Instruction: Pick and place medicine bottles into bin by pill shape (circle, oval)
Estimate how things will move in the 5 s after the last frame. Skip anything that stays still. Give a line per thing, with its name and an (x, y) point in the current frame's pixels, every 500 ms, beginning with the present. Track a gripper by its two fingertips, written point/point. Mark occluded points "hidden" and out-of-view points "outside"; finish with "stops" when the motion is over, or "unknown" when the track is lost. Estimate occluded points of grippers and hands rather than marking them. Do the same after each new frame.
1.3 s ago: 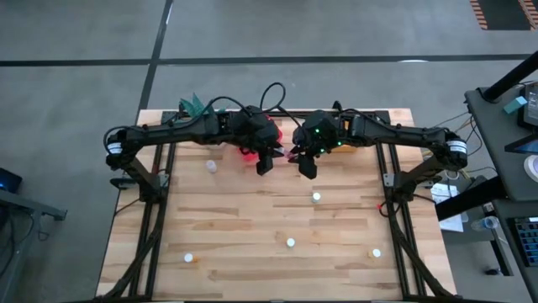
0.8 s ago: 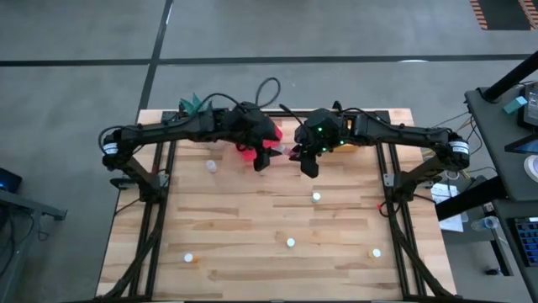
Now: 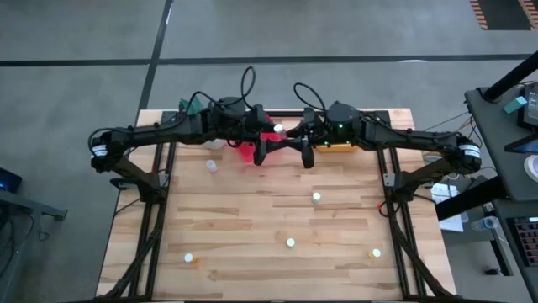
small pink medicine bottle: (281, 131) (283, 128) (286, 126) (288, 123) (285, 133) (281, 148) (282, 145) (283, 145) (283, 144) (286, 144) (307, 128)
robot's left gripper: (284, 131)/(286, 144) (282, 125)/(284, 134) (290, 123)/(292, 130) (291, 126)/(291, 128) (282, 136)/(283, 138) (281, 148)/(281, 150) (281, 147)/(282, 150) (282, 147)/(283, 149) (282, 146)/(283, 149) (281, 141)/(283, 150) (276, 134)/(279, 145)
robot's right gripper: (281, 140)/(281, 135) (286, 133)/(286, 129) (285, 132)/(286, 128) (285, 133)/(286, 128) (295, 137)/(297, 128) (291, 142)/(293, 133) (281, 146)/(283, 137) (281, 145)/(283, 137) (282, 144)/(282, 139) (284, 145)/(286, 140) (306, 126)/(309, 122)

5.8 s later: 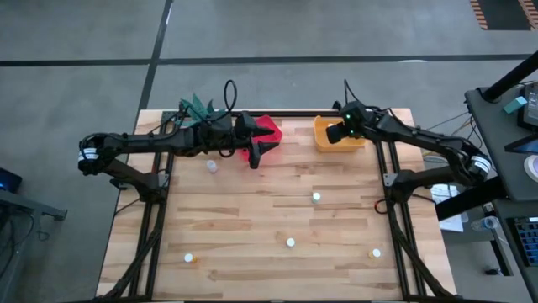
robot's left gripper: (274, 132)/(278, 143) (274, 130)/(278, 141) (273, 130)/(278, 141) (272, 128)/(277, 138) (272, 127)/(277, 137) (272, 127)/(277, 138) (271, 131)/(276, 140) (243, 165)/(250, 170) (216, 167)/(226, 170) (208, 164)/(217, 169) (207, 159)/(217, 164)
robot's right gripper: (338, 126)/(342, 124) (339, 124)/(343, 122) (340, 126)/(345, 125) (339, 126)/(344, 126) (338, 126)/(345, 125) (338, 120)/(347, 119) (339, 113)/(347, 112) stops

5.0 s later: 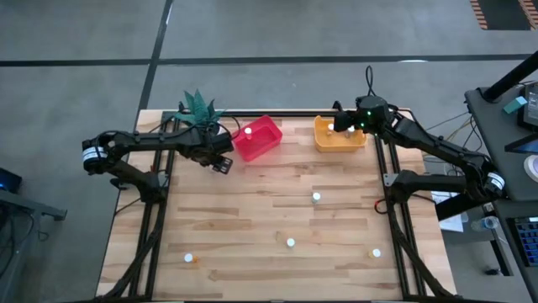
translucent white medicine bottle: hidden hidden hidden hidden (261, 151) (273, 148) (282, 145) (282, 144) (284, 143) (286, 132) (287, 116)
robot's left gripper: (207, 159)/(217, 164) (207, 161)/(216, 165) (210, 164)/(217, 168) (214, 165)/(220, 168) (256, 149)/(260, 153) (276, 145)/(278, 150) (278, 142)/(281, 148) (279, 142)/(281, 147) (278, 140)/(281, 147) (274, 130)/(276, 141) (280, 113)/(283, 125)
robot's right gripper: (338, 112)/(346, 111) (339, 115)/(347, 113) (339, 115)/(347, 113) (338, 115)/(345, 113) (319, 138)/(322, 133) (302, 150)/(304, 142) (288, 153)/(290, 140) (286, 151)/(287, 143) (287, 149)/(287, 143) (288, 142)/(289, 135) (285, 121)/(286, 114)

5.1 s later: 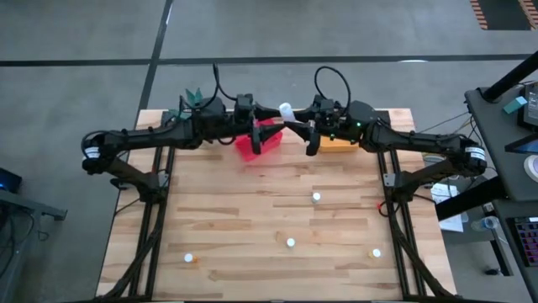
translucent white medicine bottle: (288, 114) (287, 113) (284, 117) (279, 126) (280, 135) (282, 133) (282, 133) (290, 130) (298, 125) (304, 118) (310, 112)
robot's left gripper: (282, 113)/(285, 124) (289, 109)/(292, 118) (290, 111)/(292, 117) (281, 126)/(283, 131) (281, 135)/(283, 141) (282, 133)/(284, 139) (282, 132)/(285, 139) (279, 129)/(283, 143) (269, 122)/(274, 137) (267, 120)/(273, 134) (267, 119)/(272, 133)
robot's right gripper: (285, 121)/(286, 114) (285, 121)/(286, 115) (284, 125)/(285, 116) (295, 138)/(299, 127) (292, 136)/(296, 124) (280, 136)/(283, 124) (279, 133)/(281, 127) (283, 134)/(285, 129) (303, 122)/(307, 118) (327, 121)/(333, 118) (307, 120)/(307, 121)

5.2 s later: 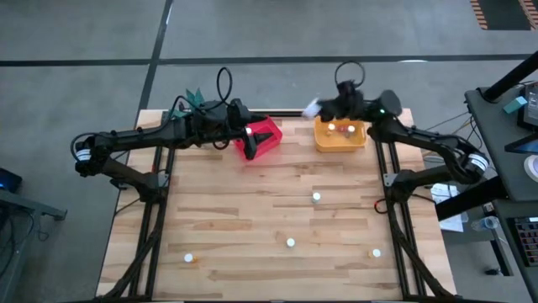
translucent white medicine bottle: (312, 109) (317, 103) (310, 119) hidden (339, 136) stops
robot's left gripper: (267, 119)/(272, 133) (266, 117)/(273, 131) (266, 117)/(272, 131) (266, 116)/(272, 130) (266, 116)/(273, 130) (266, 116)/(273, 129) (262, 135)/(268, 147) (220, 202)/(227, 213) (185, 253)/(184, 271) (186, 253)/(184, 271) (188, 249)/(186, 265)
robot's right gripper: (316, 102)/(312, 104) (318, 88)/(314, 91) (333, 116)/(338, 116) (333, 125)/(339, 124) (334, 132)/(339, 130) (333, 134)/(341, 131) (326, 126)/(333, 123) (315, 111)/(321, 107) (313, 112)/(318, 108) stops

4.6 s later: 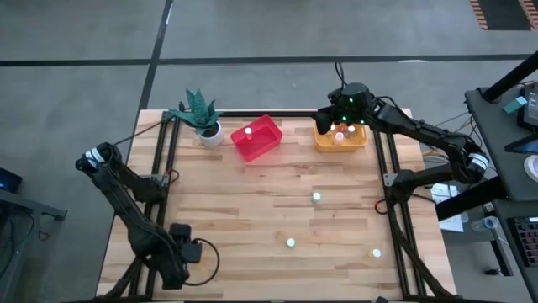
small orange medicine bottle: hidden (192, 262) (192, 262) hidden hidden hidden hidden hidden hidden hidden (249, 142)
robot's left gripper: (187, 254)/(185, 272) (189, 250)/(187, 267) (190, 255)/(188, 266) (198, 251)/(198, 256) (220, 198)/(221, 203) (247, 139)/(249, 143) (253, 132)/(256, 135) (248, 138)/(250, 141) (247, 139)/(250, 142) (245, 137)/(250, 141) (244, 129)/(249, 134)
robot's right gripper: (311, 115)/(317, 111) (311, 115)/(317, 111) (311, 115)/(317, 111) (311, 116)/(317, 112) (312, 116)/(317, 112) (311, 116)/(317, 112) (313, 118)/(319, 115) (313, 118)/(319, 115) (313, 118)/(319, 115) (313, 118)/(319, 115) (312, 128)/(318, 127)

